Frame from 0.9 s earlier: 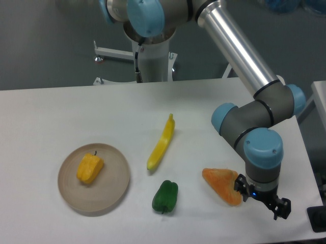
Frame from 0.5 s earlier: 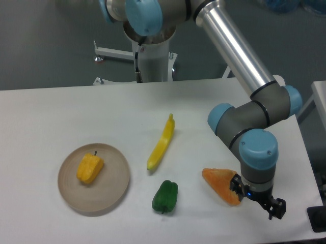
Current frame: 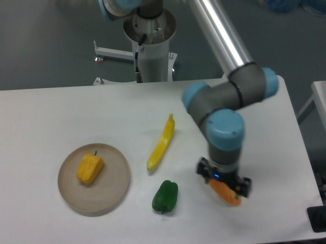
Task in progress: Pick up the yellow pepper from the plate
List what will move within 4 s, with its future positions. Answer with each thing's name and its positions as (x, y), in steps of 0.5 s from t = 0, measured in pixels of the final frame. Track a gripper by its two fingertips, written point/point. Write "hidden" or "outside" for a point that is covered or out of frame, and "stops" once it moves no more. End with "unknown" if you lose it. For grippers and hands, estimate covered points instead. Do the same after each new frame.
yellow pepper: (90, 168) (90, 168) (90, 168) (90, 168) (90, 168) (88, 168) (104, 167) (155, 164) (197, 159)
gripper: (240, 196)/(212, 182) (168, 177)/(140, 169) (122, 168)/(96, 159) (102, 164)/(78, 153) (100, 164)/(77, 153) (95, 164)/(83, 158) (103, 165)/(92, 159) (164, 160)/(153, 153) (212, 155)/(200, 148)

